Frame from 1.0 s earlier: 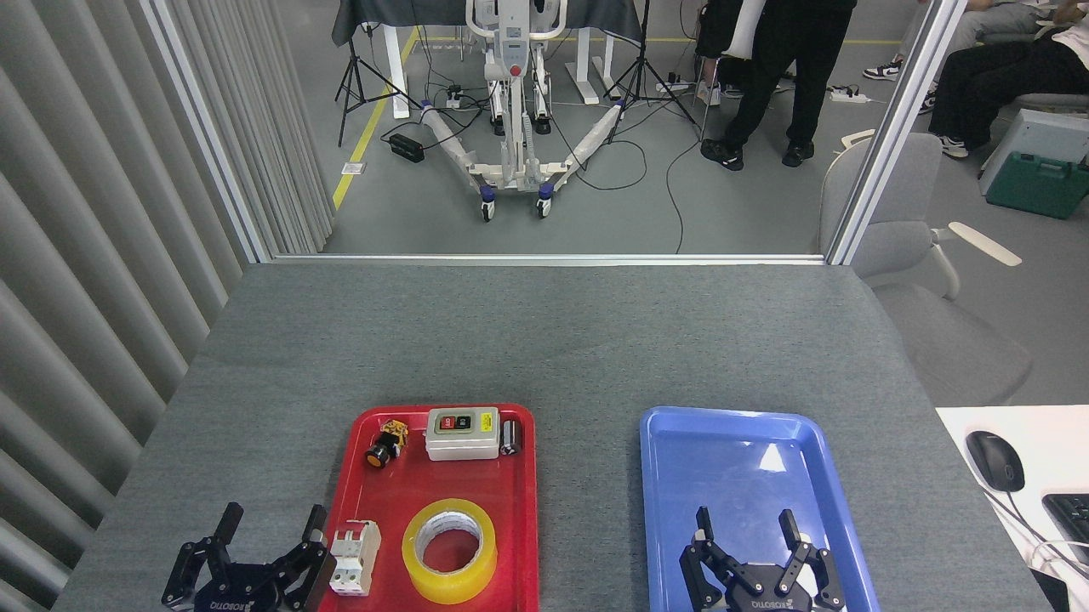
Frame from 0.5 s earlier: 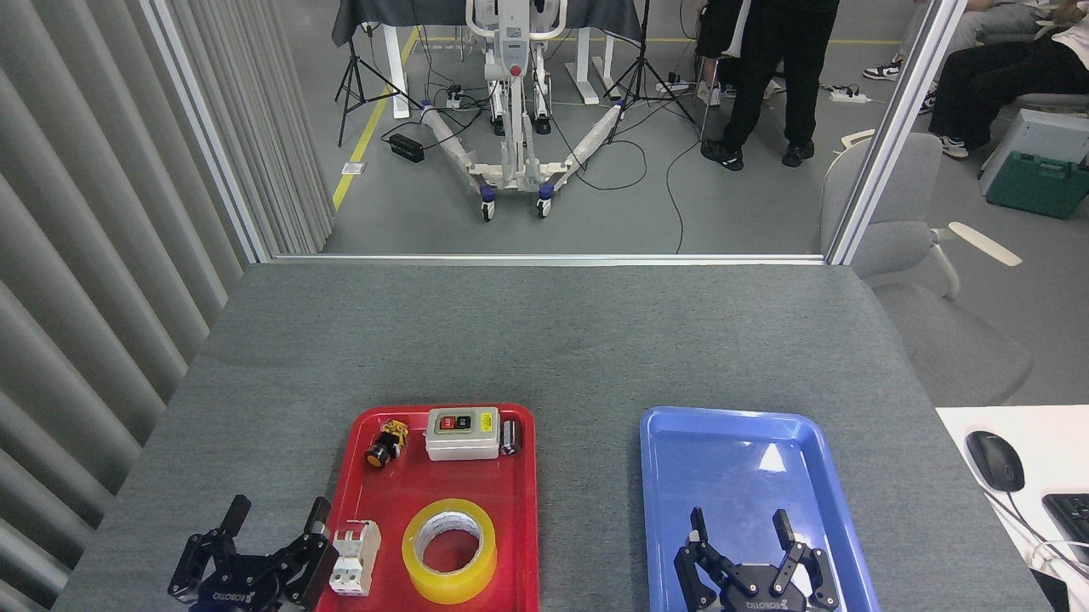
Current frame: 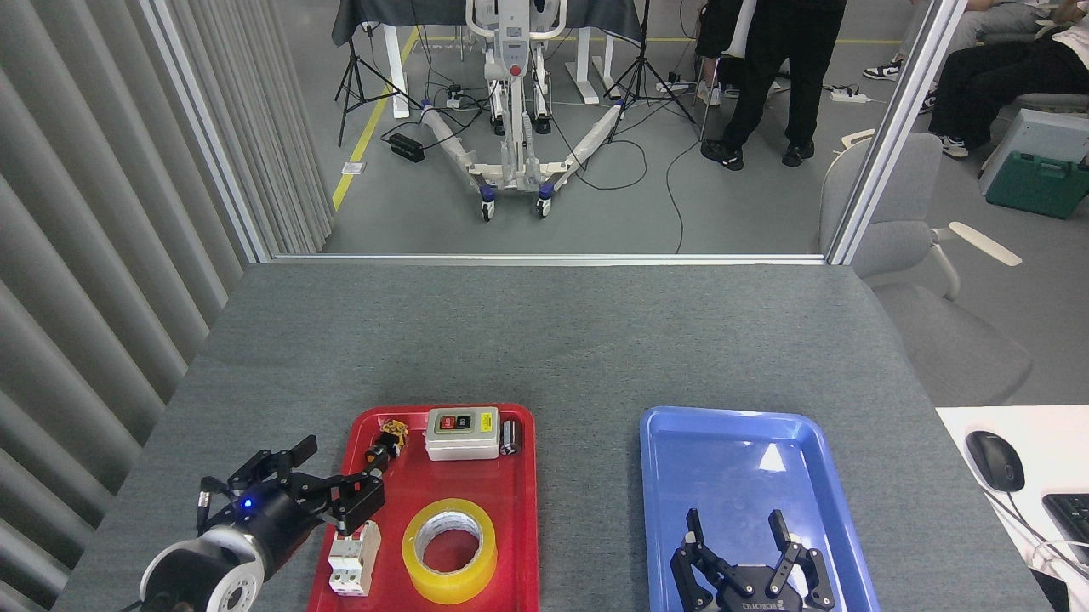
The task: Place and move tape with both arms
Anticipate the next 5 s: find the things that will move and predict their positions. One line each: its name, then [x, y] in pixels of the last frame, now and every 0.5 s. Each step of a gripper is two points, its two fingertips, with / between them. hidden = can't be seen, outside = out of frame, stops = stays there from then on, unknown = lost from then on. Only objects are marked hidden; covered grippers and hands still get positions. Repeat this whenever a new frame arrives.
yellow tape roll: [449, 551] [449, 551] [449, 551] [449, 551] [451, 550] [494, 521] [593, 488] [619, 507] [619, 536] [623, 556] [642, 569]
robot's left gripper: [316, 443]/[381, 458] [344, 445]/[401, 479] [366, 473]/[418, 506] [381, 486]/[431, 520] [428, 526]/[428, 526] [484, 492]/[484, 492] [593, 471]/[593, 471] [617, 490]/[617, 490] [615, 516]/[615, 516] [618, 539]/[618, 539] [596, 528]/[615, 547]
robot's right gripper: [770, 510]/[694, 510] [768, 511]/[692, 512] [764, 513]/[688, 514] [759, 514]/[683, 516] [757, 517]/[681, 519] [754, 517]/[678, 521] [707, 521]/[634, 545] [639, 581]/outside [652, 565]/outside [610, 578]/[586, 606] [608, 589]/[597, 602]

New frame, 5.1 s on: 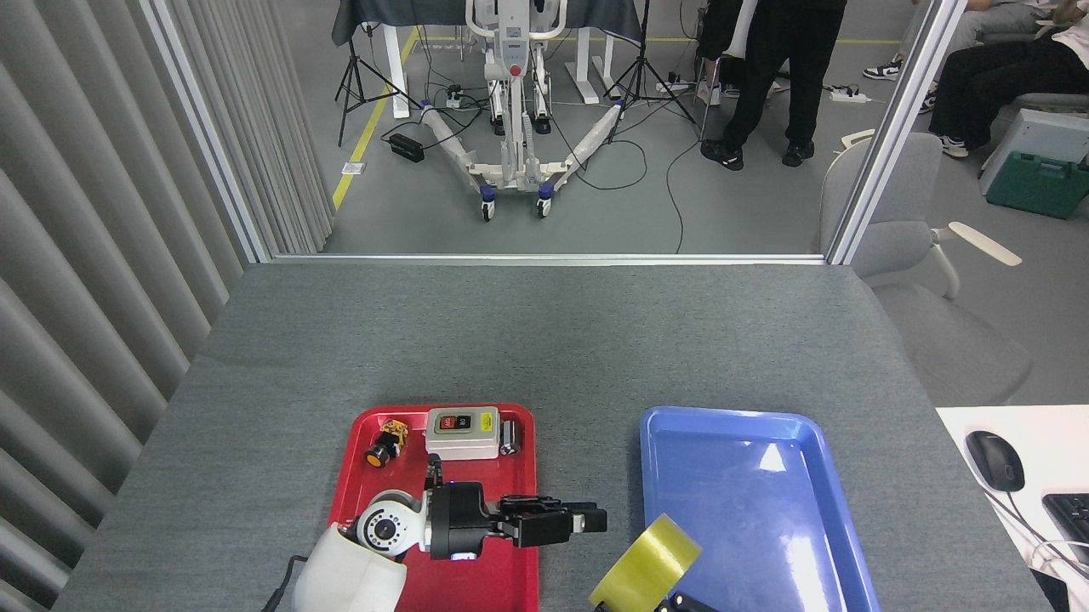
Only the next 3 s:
yellow tape roll: [645, 571] [706, 521] [789, 521] [780, 518] stops
robot's left gripper: [582, 508]/[601, 524] [455, 459]/[475, 468] [349, 482]/[415, 502] [278, 466]/[353, 467] [258, 455]/[337, 454] stops
robot's right gripper: [613, 585]/[602, 597] [663, 533]/[661, 534] [746, 524]/[746, 524] [782, 523]/[713, 527] [818, 452]/[745, 458] [818, 459]/[742, 461] [808, 487]/[732, 486]

